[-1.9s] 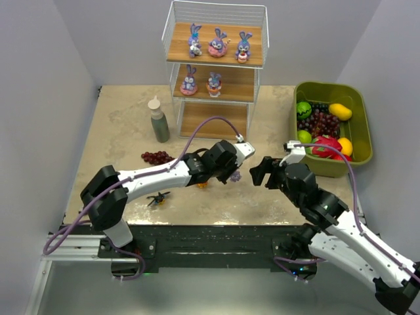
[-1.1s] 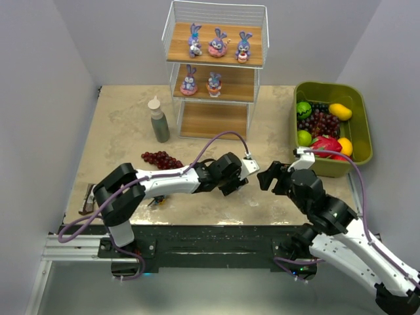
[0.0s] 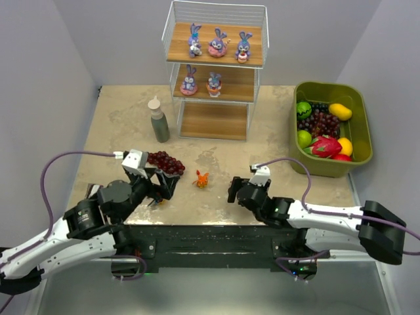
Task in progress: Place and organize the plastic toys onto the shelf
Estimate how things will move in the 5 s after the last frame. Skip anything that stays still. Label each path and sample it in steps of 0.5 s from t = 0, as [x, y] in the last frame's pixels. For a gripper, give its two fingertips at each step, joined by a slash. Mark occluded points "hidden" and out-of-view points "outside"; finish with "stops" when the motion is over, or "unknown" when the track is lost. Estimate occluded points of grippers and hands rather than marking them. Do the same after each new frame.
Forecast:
robot's left gripper: [157, 169]/[179, 175] [155, 180]/[177, 186] [152, 179]/[173, 184] [151, 180]/[172, 185] [151, 180]/[172, 185] [152, 180]/[173, 185] stops
robot's right gripper: [229, 189]/[250, 190] [229, 184]/[245, 185] [229, 182]/[239, 183] [231, 182]/[240, 184] [229, 169]/[239, 170] [230, 115]/[240, 116] [229, 96]/[239, 96] [232, 90]/[242, 91] [234, 90]/[243, 90] [235, 88]/[245, 89] [236, 87]/[247, 88]

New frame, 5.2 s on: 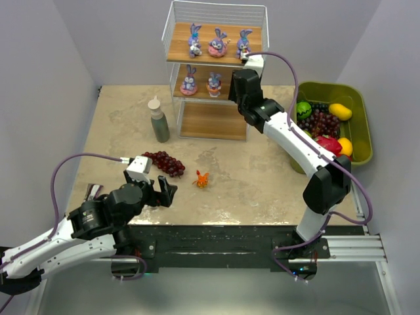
orange dragon toy: [201, 180] [201, 180] [201, 180] [201, 180] [201, 180] [201, 180] [201, 180] [200, 178] [200, 175] [203, 167] [212, 151]
robot's right gripper: [236, 88]/[247, 89] [232, 89]/[250, 91] [234, 88]/[256, 90] [228, 141]/[247, 136] [207, 190]/[222, 178] [201, 192]/[216, 180] [198, 189]/[212, 181] [197, 184]/[208, 179] [196, 180]/[204, 177] [199, 176]/[208, 173] [206, 153]/[215, 152]

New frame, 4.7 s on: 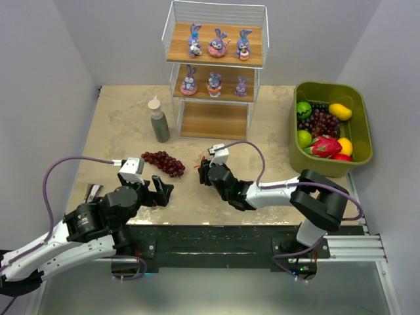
orange dragon toy: [203, 165] [217, 145] [222, 135] [225, 132] [225, 129] [226, 129] hidden hidden [227, 129] stops
robot's left gripper: [150, 181]/[172, 185] [150, 181]/[172, 185] [150, 181]/[172, 185] [150, 181]/[172, 185] [150, 181]/[172, 185] [150, 182]/[173, 185] [150, 181]/[173, 185] [150, 181]/[172, 185] [148, 181]/[171, 184] [123, 186]/[144, 178] [116, 189]/[135, 179]
robot's right gripper: [200, 169]/[208, 167] [214, 146]/[222, 145] [218, 136]/[227, 136] [222, 133]/[230, 133] [221, 130]/[229, 131] [223, 129]/[231, 130] [221, 129]/[234, 129] [221, 132]/[236, 133] [207, 141]/[221, 137] [171, 190]/[181, 177] [149, 208]/[159, 195]

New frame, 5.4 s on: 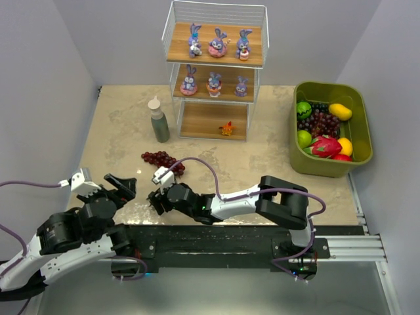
black and yellow winged toy: [158, 199] [158, 199] [156, 198] [163, 190] hidden hidden hidden hidden hidden hidden hidden
robot's right gripper: [150, 201]/[161, 190] [152, 202]/[162, 193] [153, 200]/[160, 193] [163, 189]/[171, 182] [179, 152]/[189, 148] [191, 135]/[200, 132] [194, 127]/[203, 124] [192, 127]/[201, 125] [194, 126]/[202, 123] stops

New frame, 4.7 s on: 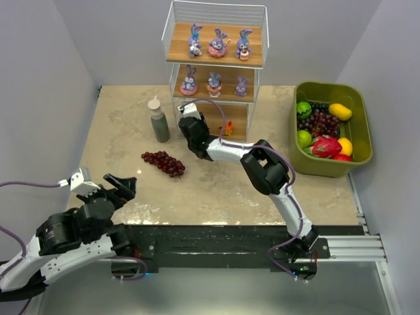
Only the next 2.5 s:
robot's left gripper: [115, 188]/[134, 178] [115, 188]/[134, 178] [115, 188]/[134, 178] [117, 185]/[137, 176] [128, 184]/[149, 177] [131, 183]/[152, 178]
robot's right gripper: [194, 126]/[203, 123] [192, 126]/[205, 122] [194, 127]/[209, 122] [194, 141]/[210, 135] [240, 150]/[257, 145] [271, 161]/[289, 157]

